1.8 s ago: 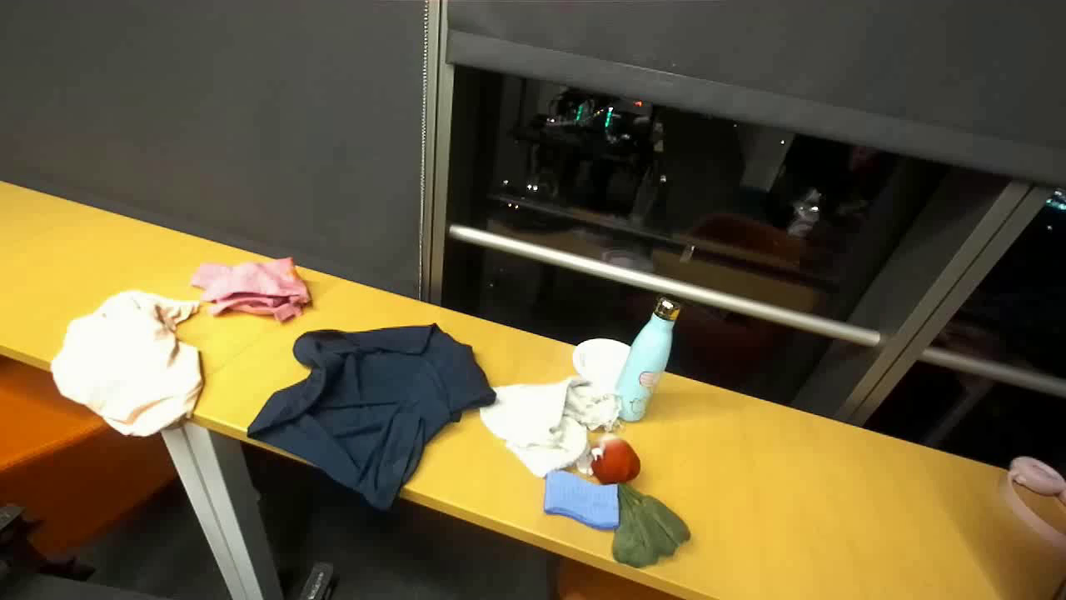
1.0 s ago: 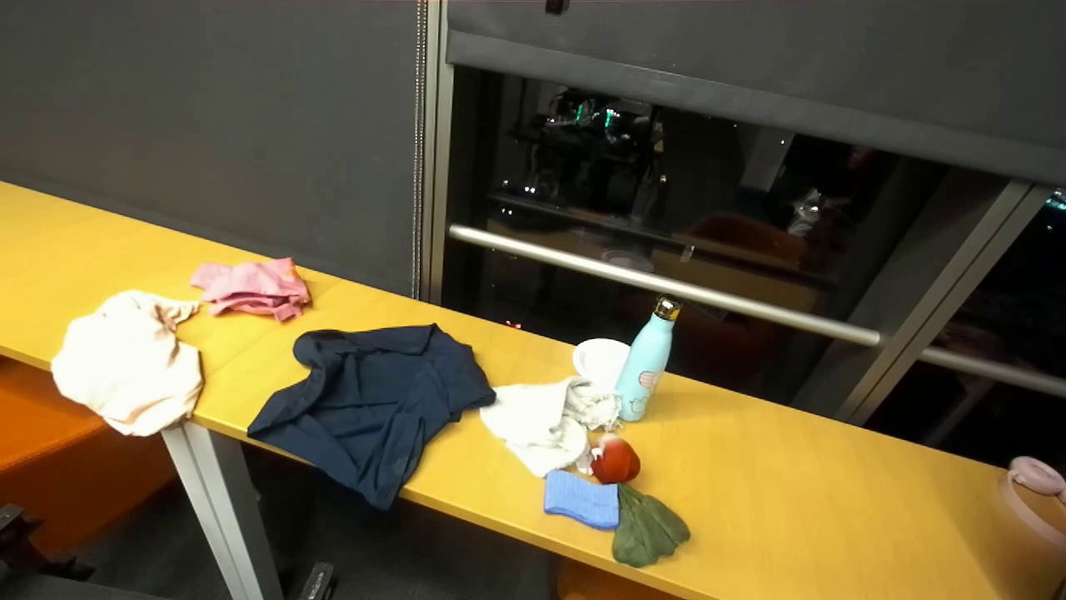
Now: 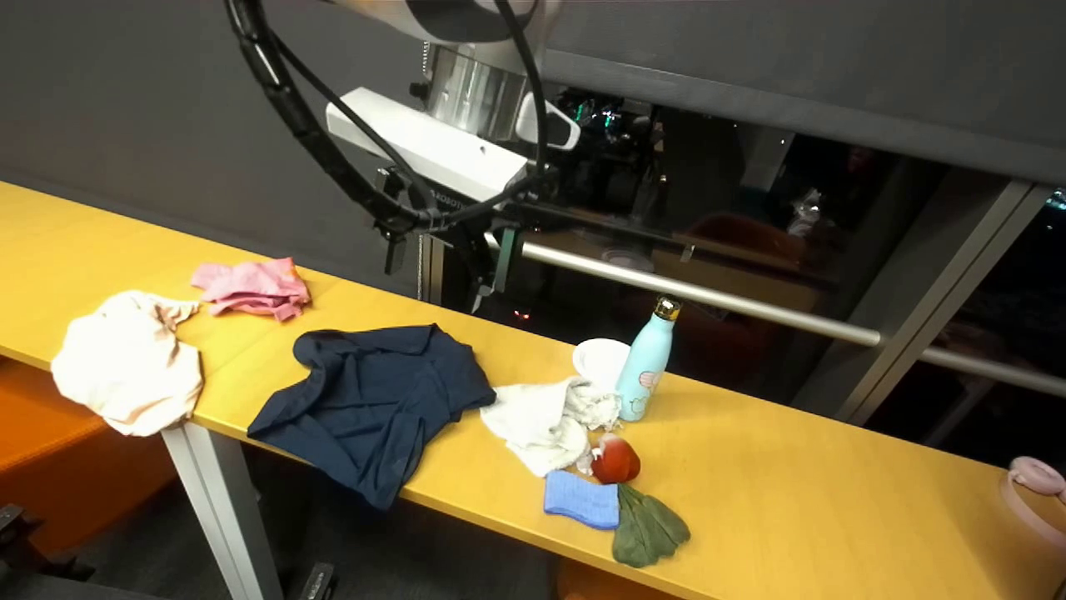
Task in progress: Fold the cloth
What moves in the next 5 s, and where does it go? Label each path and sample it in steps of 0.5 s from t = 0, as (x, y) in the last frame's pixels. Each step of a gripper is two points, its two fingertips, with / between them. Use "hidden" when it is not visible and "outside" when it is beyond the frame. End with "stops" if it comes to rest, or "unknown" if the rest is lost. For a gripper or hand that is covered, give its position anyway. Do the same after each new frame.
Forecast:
navy blue cloth: (373, 405) (373, 405) (373, 405) (373, 405) (373, 405) (367, 405) (356, 404) (345, 403) (343, 386) (368, 378) (398, 386)
gripper: (472, 309)/(399, 275) (436, 362)/(374, 333) (359, 379)/(301, 357) (354, 369)/(295, 347) (363, 408)/(313, 384) (340, 414)/(293, 391) (301, 414)/(253, 393) (279, 405)/(256, 395) (271, 357)/(268, 356) (349, 318)/(346, 317) (447, 389)/(444, 388)

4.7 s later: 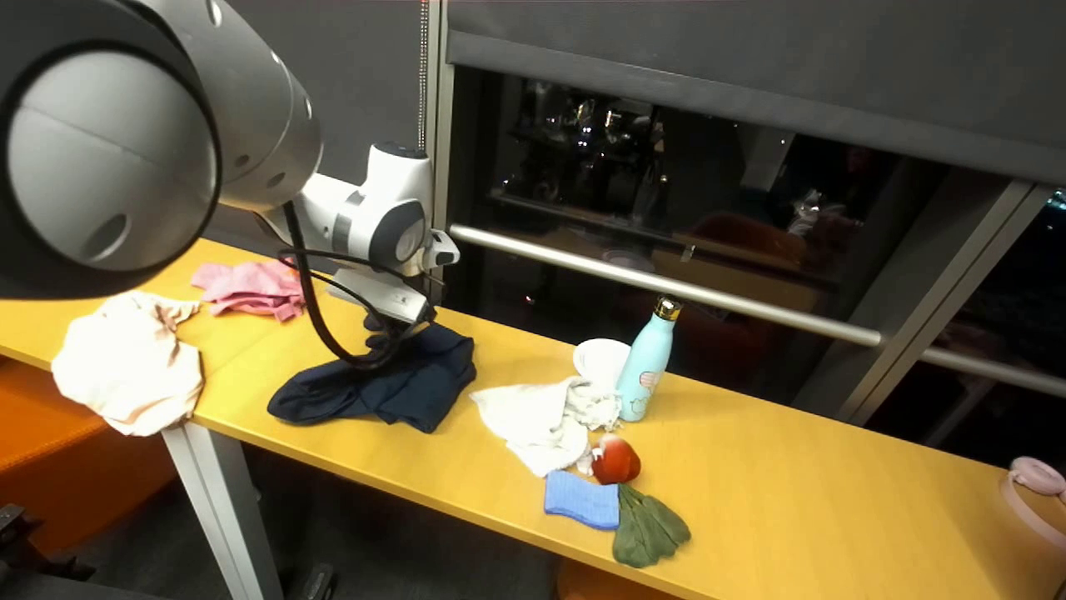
navy blue cloth: (385, 378) (409, 394) (430, 407) (430, 407) (430, 407) (428, 405) (421, 397) stops
gripper: (400, 344)/(396, 343) (468, 415)/(456, 411) (472, 401)/(439, 386) (420, 417)/(379, 393) (365, 461)/(327, 434) (358, 469)/(331, 449) (261, 392)/(256, 388) (243, 354)/(241, 352) (322, 391)/(298, 376) (327, 424)/(291, 400) (333, 424)/(312, 412)

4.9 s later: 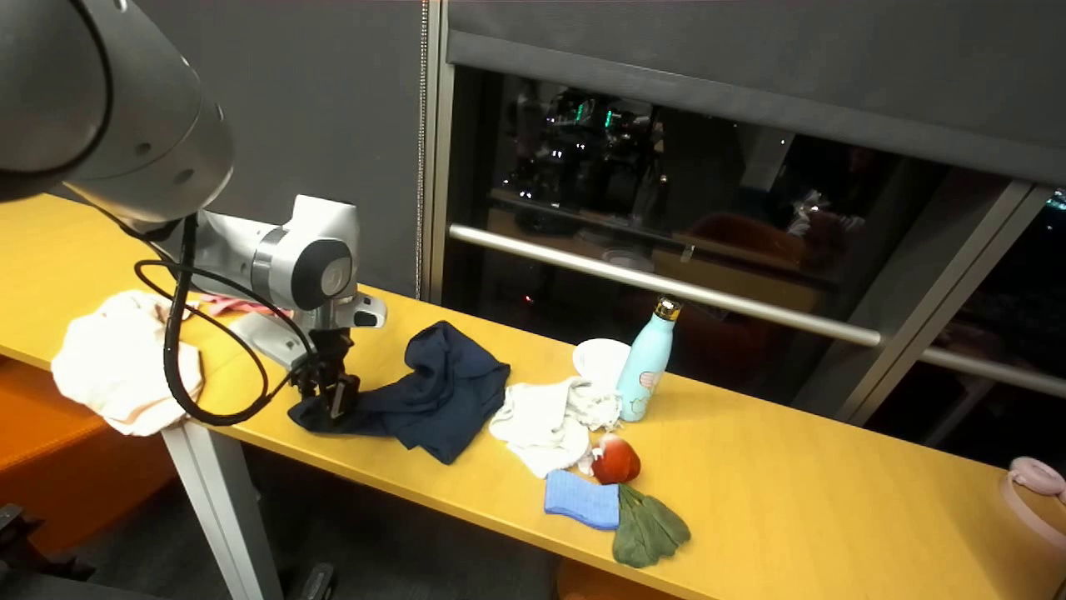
navy blue cloth: (421, 397) (374, 386) (326, 375) (333, 364) (359, 378) (372, 384) (375, 385) (375, 385) (364, 366) (349, 336) (333, 307)
gripper: (334, 426)/(311, 412) (314, 411)/(311, 410) (238, 345)/(236, 344) (319, 286)/(317, 285) (409, 394)/(407, 393) (443, 398)/(432, 391) (464, 331)/(435, 313) (414, 385)/(382, 360) (406, 420)/(377, 397) (385, 387)/(374, 379) (361, 296)/(355, 292)

